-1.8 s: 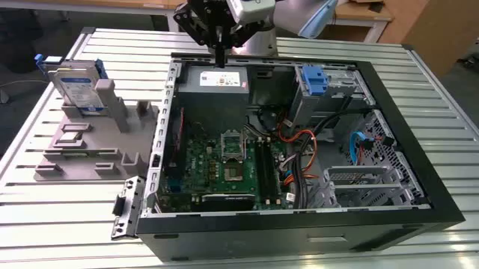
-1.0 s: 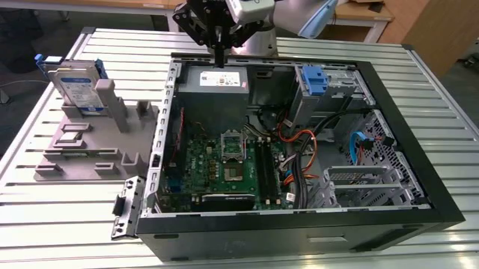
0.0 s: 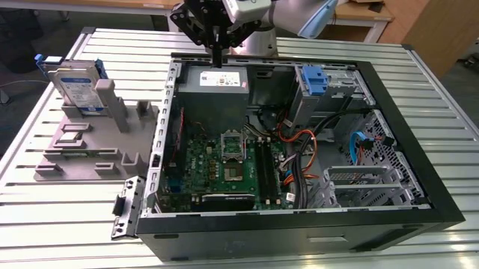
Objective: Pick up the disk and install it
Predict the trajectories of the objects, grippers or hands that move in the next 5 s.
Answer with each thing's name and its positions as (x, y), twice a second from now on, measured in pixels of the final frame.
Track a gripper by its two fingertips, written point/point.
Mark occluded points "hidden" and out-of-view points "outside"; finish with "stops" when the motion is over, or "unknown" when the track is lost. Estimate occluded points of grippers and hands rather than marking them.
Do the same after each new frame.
gripper: (218, 65)/(218, 65) (218, 65)/(217, 65) (217, 65)/(217, 65) (216, 65)/(216, 65) (215, 65)/(215, 65) (214, 65)/(213, 65) (212, 65)/(212, 65) (211, 65)/(211, 65) (209, 65)/(209, 65) stops

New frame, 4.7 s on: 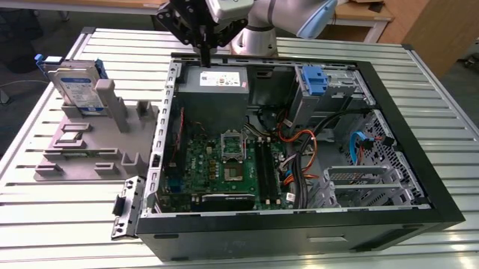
gripper: (207, 65)/(207, 65) (205, 65)/(205, 65) (202, 65)/(202, 65) (199, 65)/(198, 65) (196, 64)/(195, 64) (192, 64)/(192, 64) (192, 64)/(191, 64) (191, 64)/(191, 64) (189, 64)/(189, 64) (184, 64)/(184, 64) (179, 64)/(179, 64)

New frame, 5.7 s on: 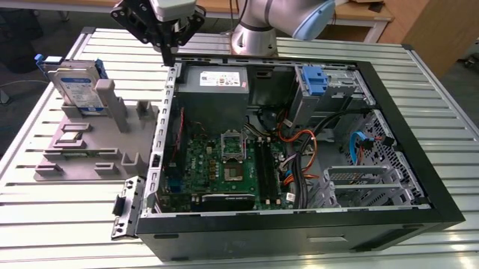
gripper: (171, 64)/(171, 64) (166, 64)/(166, 64) (165, 64)/(165, 64) (162, 64)/(162, 64) (161, 64)/(161, 64) (160, 64)/(159, 64) (159, 64)/(159, 64) stops

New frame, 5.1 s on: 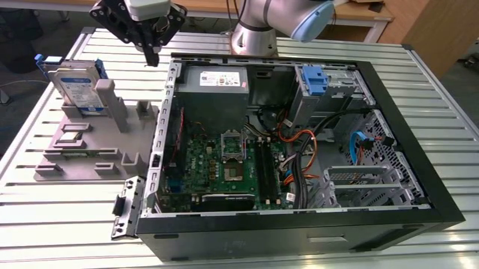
gripper: (155, 64)/(155, 64) (154, 64)/(154, 64) (152, 64)/(152, 64) (152, 64)/(151, 64) (151, 64)/(151, 64) (150, 64)/(150, 64) (149, 64)/(148, 64) (145, 64)/(145, 63) (142, 63)/(141, 63) (139, 63)/(138, 63) (135, 63)/(135, 63)

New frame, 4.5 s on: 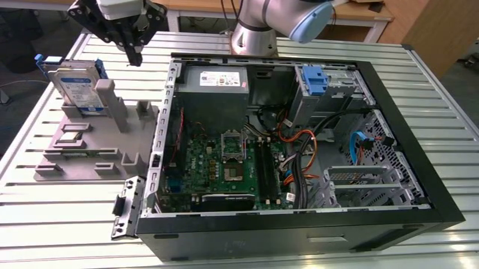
gripper: (139, 63)/(138, 63) (135, 63)/(135, 63) (133, 63)/(133, 63) (130, 63)/(130, 63) (129, 63)/(128, 63) (128, 63)/(128, 63) (124, 63)/(124, 63) (121, 63)/(120, 63) stops

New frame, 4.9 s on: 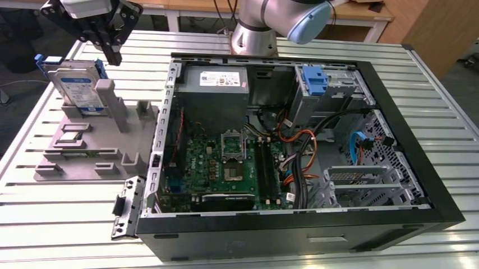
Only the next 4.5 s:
gripper: (118, 63)/(117, 63) (117, 63)/(117, 63) (115, 63)/(115, 63) (111, 63)/(110, 63) (107, 63)/(107, 63) (104, 63)/(104, 63) (103, 63)/(103, 63) (103, 63)/(103, 63) (102, 63)/(102, 63) (97, 64)/(96, 64)

